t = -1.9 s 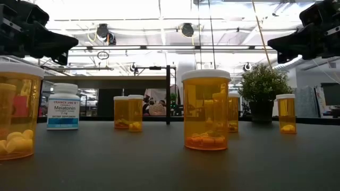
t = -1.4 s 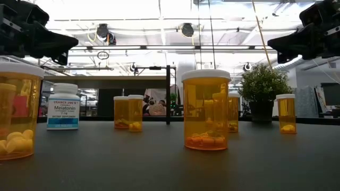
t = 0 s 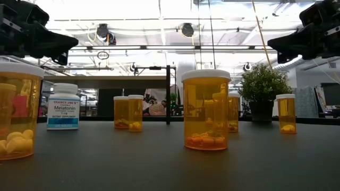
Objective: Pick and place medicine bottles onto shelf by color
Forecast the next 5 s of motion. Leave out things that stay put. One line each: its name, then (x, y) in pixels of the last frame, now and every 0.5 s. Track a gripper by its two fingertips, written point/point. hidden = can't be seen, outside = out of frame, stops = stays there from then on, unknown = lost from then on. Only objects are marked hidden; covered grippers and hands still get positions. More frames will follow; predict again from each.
left gripper: (78, 41)/(78, 44) (78, 41)/(78, 44) (78, 41)/(78, 44) (78, 41)/(78, 44) (78, 41)/(78, 44) (78, 40)/(78, 43) (78, 34)/(78, 36) outside outside (42, 19)/(45, 19) (27, 39)/(31, 39)

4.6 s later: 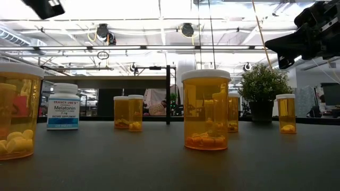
amber pill bottle with white cap: (2, 111) (2, 111) (2, 111) (2, 111) (2, 111) (2, 111) (2, 111) (2, 111) (3, 111) (13, 95) (59, 46)
left gripper: (42, 19)/(45, 19) (23, 45)/(28, 44) (21, 64)/(25, 64) (15, 72)/(24, 73) (8, 77)/(23, 80) (2, 82)/(22, 86) (0, 94)/(13, 96) (0, 105)/(9, 105) (0, 107)/(9, 107) (5, 92)/(18, 93) (55, 40)/(64, 44)
right gripper: (265, 42)/(265, 45) (265, 42)/(265, 45) (262, 34)/(263, 36) (256, 38)/(257, 41) (248, 45)/(249, 48) (241, 53)/(242, 56) stops

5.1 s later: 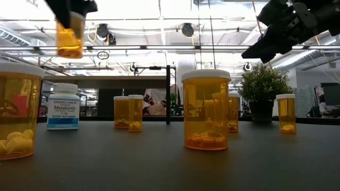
amber pill bottle with white cap: (70, 35) (85, 43) (94, 59) (82, 111) (23, 114) (19, 116) (20, 116) (22, 116) (25, 117) (29, 111) (47, 75)
left gripper: (67, 28)/(75, 32) (83, 38)/(89, 41) (96, 46)/(100, 48) (98, 46)/(100, 46) (91, 40)/(93, 39) (47, 48)/(50, 48) (14, 84)/(24, 84) (5, 113)/(22, 112) (11, 125)/(28, 121) (17, 119)/(31, 117) (39, 83)/(48, 84)
right gripper: (242, 55)/(243, 57) (242, 56)/(243, 58) (242, 56)/(244, 59) (242, 56)/(244, 59) (243, 57)/(244, 59) (243, 57)/(244, 59) (243, 56)/(244, 59) (241, 54)/(243, 57) (239, 50)/(240, 53) (234, 43)/(235, 46) (205, 17)/(205, 20)

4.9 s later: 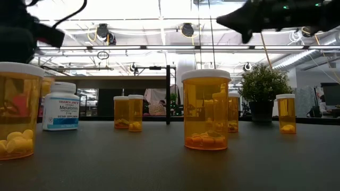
amber pill bottle with white cap: (38, 86) (82, 33) (117, 25) (136, 26) (140, 28) (140, 28) (140, 29) (151, 29) (168, 22) (175, 8) (178, 0)
left gripper: (30, 94)/(40, 95) (75, 38)/(78, 40) (111, 31)/(113, 33) (131, 33)/(133, 34) (136, 35)/(136, 36) (137, 32)/(136, 36) (135, 24)/(134, 25) (128, 17)/(128, 15) (133, 17)/(129, 20) (151, 6)/(145, 8) (164, 0)/(158, 1)
right gripper: (216, 19)/(217, 22) (160, 8)/(160, 15) (145, 8)/(150, 18) (141, 11)/(145, 21) (141, 15)/(145, 23) (142, 17)/(145, 24) (142, 19)/(145, 25) (152, 18)/(154, 24) (169, 12)/(170, 17) (177, 5)/(177, 7) (180, 0)/(180, 0)

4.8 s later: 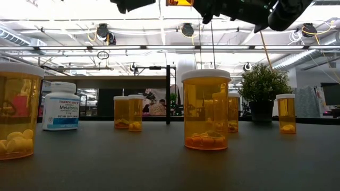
amber pill bottle with white cap: (180, 1) (175, 0) hidden hidden hidden hidden (172, 0) (142, 0) (119, 1) (108, 7) (100, 16)
left gripper: (161, 0)/(155, 2) (167, 0)/(161, 1) (172, 0)/(167, 2) (175, 0)/(171, 1) (177, 0)/(174, 0) (175, 0)/(174, 1) (170, 0)/(169, 2) (141, 0)/(140, 3) (119, 0)/(115, 4) (109, 5)/(103, 10) (102, 15)/(95, 20)
right gripper: (181, 0)/(181, 0) (178, 0)/(178, 0) (180, 0)/(180, 0) (181, 0)/(181, 0) (181, 0)/(181, 0) (180, 0)/(180, 0) (178, 0)/(179, 0) (181, 2)/(181, 9) (183, 3)/(182, 15) stops

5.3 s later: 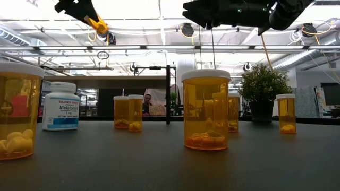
amber pill bottle with white cap: (96, 23) (89, 33) (88, 46) (87, 59) (85, 64) (85, 71) (88, 70) (90, 69) (88, 72) stops
left gripper: (98, 21)/(92, 27) (93, 31)/(85, 34) (92, 46)/(83, 47) (92, 59)/(82, 58) (90, 64)/(80, 64) (91, 72)/(81, 71) (93, 70)/(84, 71) (95, 69)/(85, 69) (93, 73)/(83, 73) (93, 74)/(82, 74) (92, 76)/(82, 76)
right gripper: (183, 6)/(183, 14) (184, 10)/(185, 17) (184, 11)/(185, 17) (184, 12)/(184, 19) (184, 12)/(184, 19) (183, 14)/(184, 20) (183, 18)/(184, 23) stops

